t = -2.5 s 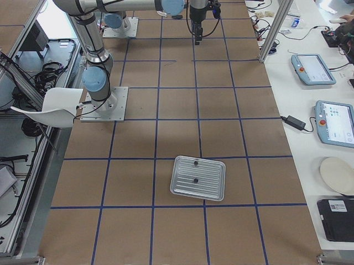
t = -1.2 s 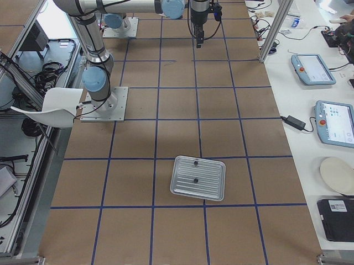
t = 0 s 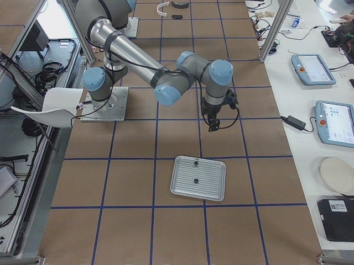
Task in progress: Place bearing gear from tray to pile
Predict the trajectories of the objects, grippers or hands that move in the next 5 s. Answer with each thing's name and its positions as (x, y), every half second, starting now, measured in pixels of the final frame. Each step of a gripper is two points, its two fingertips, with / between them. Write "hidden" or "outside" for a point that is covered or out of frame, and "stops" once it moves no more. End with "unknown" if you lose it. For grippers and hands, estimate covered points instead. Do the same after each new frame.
small black bearing gear: (196, 181) (196, 181) (196, 181) (196, 181) (196, 181) hidden hidden hidden hidden (212, 114) (203, 91)
robot's right gripper: (204, 115)/(210, 130) (201, 146)/(210, 161) (195, 160)/(204, 176) (192, 167)/(201, 183) (193, 171)/(202, 186) (194, 173)/(202, 187) (195, 177)/(200, 186) (197, 179)/(199, 183) (202, 166)/(204, 170) (212, 125)/(213, 129) (208, 80)/(209, 83)

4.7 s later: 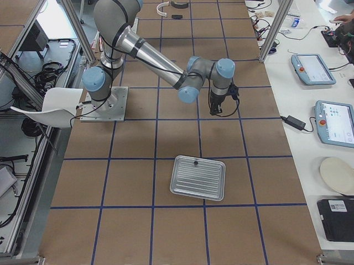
small black bearing gear: (212, 114) (199, 81) (188, 50) (185, 52) (184, 53) (184, 53) (184, 53) (184, 53) (184, 53) (185, 52) (185, 47)
robot's left gripper: outside outside outside outside outside/(193, 4) (190, 21)/(191, 28) (186, 40)/(186, 48) (184, 48)/(183, 56) (183, 50)/(182, 58) (184, 54)/(183, 56) (186, 46)/(186, 48)
robot's right gripper: (212, 110)/(213, 114) (204, 69)/(204, 72) (188, 48)/(187, 51) (185, 48)/(184, 51) (192, 46)/(192, 56) (203, 62)/(205, 73) (209, 89)/(215, 100) (204, 113)/(215, 124) (194, 134)/(208, 143) (185, 149)/(200, 157) (186, 156)/(201, 163)

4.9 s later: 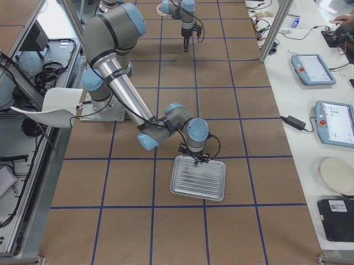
small black bearing gear: (186, 50) (183, 26) hidden hidden hidden hidden hidden hidden hidden hidden hidden
small black bearing gear: (196, 163) (196, 163) (196, 163) (196, 163) (196, 162) (196, 160) (197, 157) (197, 149) (200, 114) (200, 84) (192, 70)
robot's left gripper: (186, 48)/(186, 50) (183, 27)/(183, 29) (179, 9)/(178, 11) (179, 4)/(178, 5) (178, 6)/(177, 8) (179, 2)/(177, 8) outside/(179, 6) outside/(185, 5) outside/(190, 4) (188, 2)/(189, 10) (188, 3)/(189, 11)
robot's right gripper: (185, 156)/(201, 163) (189, 155)/(204, 162) (191, 158)/(207, 164) (191, 159)/(206, 164) (191, 161)/(204, 165) (192, 163)/(200, 165) (192, 164)/(196, 166) (193, 149)/(197, 152) (202, 115)/(204, 117) (199, 77)/(201, 80) (187, 54)/(187, 57)

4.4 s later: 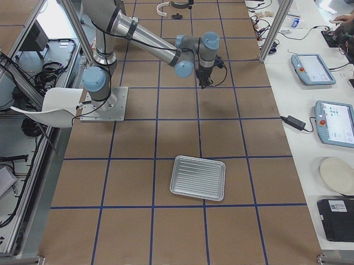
small black bearing gear: (202, 87) (194, 74) (185, 60) (181, 54) (181, 54) (181, 54) (181, 54) (181, 54) (181, 54) (181, 54) (185, 50)
robot's left gripper: (188, 1)/(190, 9) (188, 3)/(189, 11) (190, 1)/(191, 8) outside/(189, 4) outside/(189, 6) (188, 21)/(190, 28) (187, 43)/(189, 51) (184, 48)/(185, 57) (182, 49)/(183, 57) (182, 52)/(182, 56) (183, 53)/(183, 55)
robot's right gripper: (201, 85)/(203, 88) (190, 58)/(190, 61) (181, 48)/(181, 51) (181, 48)/(181, 53) (194, 40)/(196, 50) (205, 40)/(208, 50) (206, 39)/(210, 49) (202, 41)/(206, 51) (200, 42)/(204, 52) (199, 42)/(202, 53) (196, 38)/(200, 48)

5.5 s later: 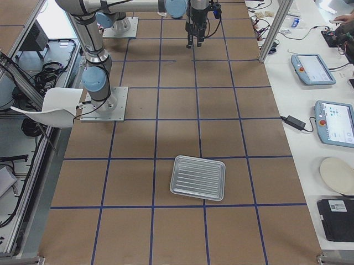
robot's left gripper: (189, 45)/(189, 47) (193, 18)/(193, 20) outside outside outside outside/(178, 1) outside/(178, 0) outside outside outside outside/(193, 1)
robot's right gripper: (196, 35)/(199, 46) (195, 34)/(198, 45) (195, 30)/(198, 42) (190, 31)/(193, 42) stops

